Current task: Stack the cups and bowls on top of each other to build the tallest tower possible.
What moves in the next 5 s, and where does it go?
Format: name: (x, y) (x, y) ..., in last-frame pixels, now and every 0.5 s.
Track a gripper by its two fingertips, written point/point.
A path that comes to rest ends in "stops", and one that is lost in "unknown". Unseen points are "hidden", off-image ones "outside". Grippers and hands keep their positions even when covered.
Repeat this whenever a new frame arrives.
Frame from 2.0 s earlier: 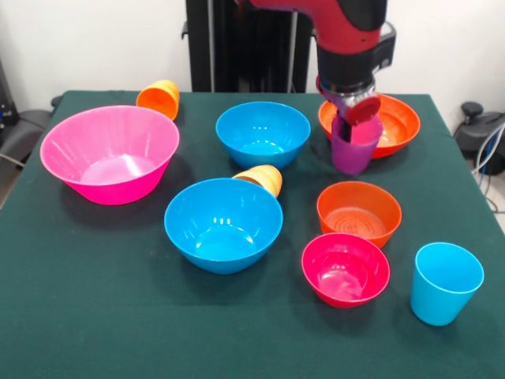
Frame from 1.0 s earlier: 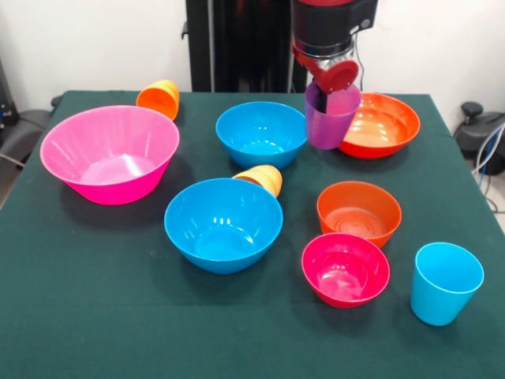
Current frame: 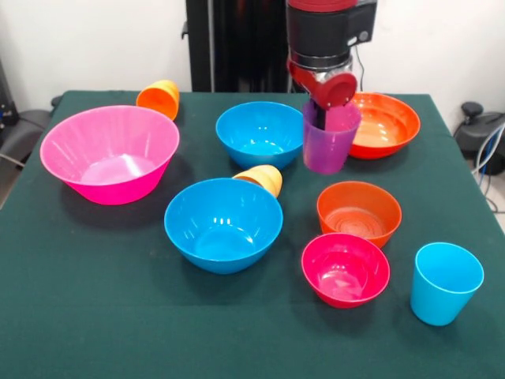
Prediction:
purple cup: (330, 135) (362, 163) (413, 168) (399, 178) (384, 180) (366, 182) (344, 193) (336, 197) stops
small orange bowl: (359, 216) (359, 216) (359, 216) (361, 215) (361, 215) (361, 216) (351, 212) (345, 209) (346, 211) stops
gripper: (316, 137)/(316, 137) (344, 165)/(344, 165) (392, 170)/(392, 170) (380, 183)/(380, 183) (359, 180)/(359, 180) (346, 182)/(346, 182) (318, 198)/(318, 198) (315, 200)/(315, 200) (315, 201)/(315, 201) (320, 201)/(320, 201) (322, 201)/(322, 201)

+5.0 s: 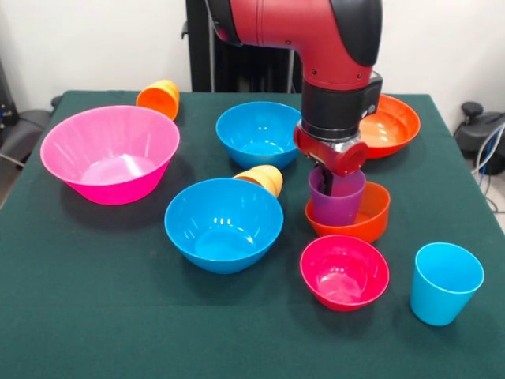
purple cup: (336, 197) (350, 196) (384, 198) (397, 200) (395, 208) (389, 210) (368, 207) (328, 198) (294, 192) (276, 191) (263, 184)
small orange bowl: (348, 213) (355, 217) (368, 215) (380, 215) (381, 216) (381, 216) (369, 214) (333, 208) (299, 203) (281, 201) (267, 199)
blue bowl: (223, 225) (223, 225) (223, 225) (223, 225) (223, 225) (223, 225) (223, 225) (222, 226) (215, 228) (204, 231) (196, 234)
nested yellow cups: (256, 187) (256, 187) (256, 187) (256, 187) (256, 187) (256, 187) (256, 187) (254, 187) (238, 183) (223, 180) (211, 176)
gripper: (321, 201)/(321, 201) (332, 200)/(332, 200) (369, 198)/(369, 198) (378, 202)/(378, 202) (371, 216)/(371, 216) (366, 217)/(366, 217) (346, 211)/(346, 211) (310, 201)/(310, 201) (271, 195)/(271, 195) (250, 193)/(250, 193) (241, 189)/(241, 189)

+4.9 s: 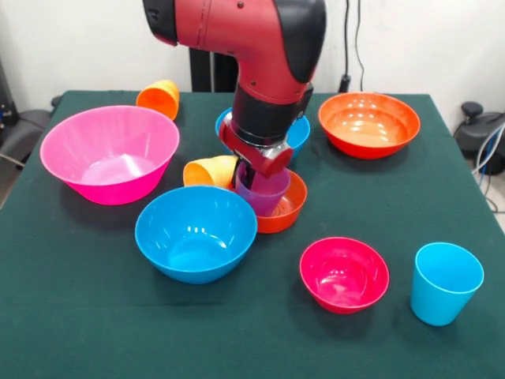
purple cup: (262, 189) (274, 159) (309, 115) (278, 127) (226, 149) (211, 169) (200, 186) (212, 182) (258, 143) (283, 93) (274, 89)
small orange bowl: (267, 200) (266, 195) (266, 186) (261, 182) (254, 175) (245, 169) (247, 174) (258, 173) (303, 162) (311, 160) (311, 160)
blue bowl: (196, 234) (196, 234) (196, 234) (196, 234) (196, 234) (193, 240) (189, 251) stops
blue bowl: (263, 134) (264, 132) (269, 122) (269, 122) (270, 122) (270, 122) (270, 121) (271, 120) (277, 113) stops
nested yellow cups: (211, 177) (208, 173) (201, 167) (193, 167) (180, 167) (164, 169) (159, 172) stops
large pink bowl: (110, 154) (110, 154) (110, 154) (104, 154) (94, 154) (81, 153) (75, 153) stops
gripper: (240, 191)/(240, 191) (262, 149)/(262, 149) (290, 116)/(290, 116) (266, 128)/(266, 128) (211, 147)/(211, 147) (181, 199)/(181, 199) (180, 200)/(180, 200) (198, 191)/(198, 191) (242, 142)/(242, 142) (269, 84)/(269, 84) (255, 79)/(255, 79)

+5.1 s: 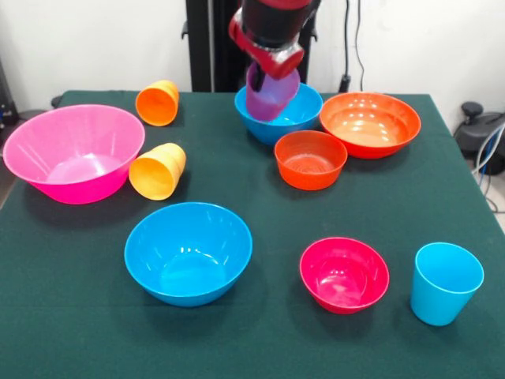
purple cup: (271, 91) (263, 136) (280, 127) (298, 107) (302, 93) (306, 111) (305, 135) (311, 139) (315, 142) (316, 146) (311, 150)
gripper: (253, 87)/(253, 87) (241, 138)/(241, 138) (267, 135)/(267, 135) (282, 104)/(282, 104) (288, 88)/(288, 88) (295, 105)/(295, 105) (288, 136)/(288, 136) (298, 138)/(298, 138) (304, 139)/(304, 139) (298, 148)/(298, 148) (291, 156)/(291, 156)

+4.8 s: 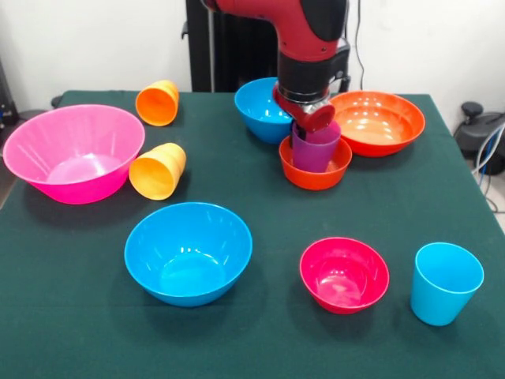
purple cup: (315, 146) (307, 153) (304, 156) (302, 158) (301, 162) (300, 163) (298, 164) (291, 169) (276, 179) (262, 192) (257, 191)
small orange bowl: (316, 161) (312, 163) (307, 163) (303, 165) (294, 168) (292, 168) (291, 169) (282, 173) (268, 182) (256, 197) (256, 197)
gripper: (296, 150)/(296, 150) (287, 161)/(287, 161) (284, 164)/(284, 164) (282, 167)/(282, 167) (279, 172)/(279, 172) (278, 173)/(278, 173) (277, 173)/(277, 173) (272, 176)/(272, 176) (255, 186)/(255, 186) (242, 198)/(242, 198) (239, 199)/(239, 199)

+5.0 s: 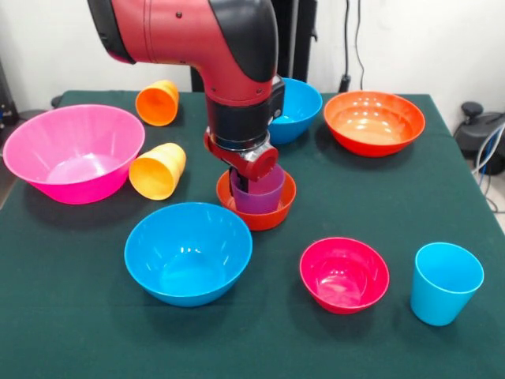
purple cup: (257, 191) (257, 191) (252, 187) (249, 185) (248, 183) (252, 184) (248, 183) stops
gripper: (239, 198)/(239, 198) (238, 199)/(238, 199) (246, 208)/(228, 195) (246, 208)/(228, 195) (250, 202)/(232, 190) (254, 170)/(236, 159) (245, 133)/(225, 122) (233, 112)/(213, 101) (229, 101)/(209, 90) (257, 101)/(236, 90) (304, 119)/(281, 108)

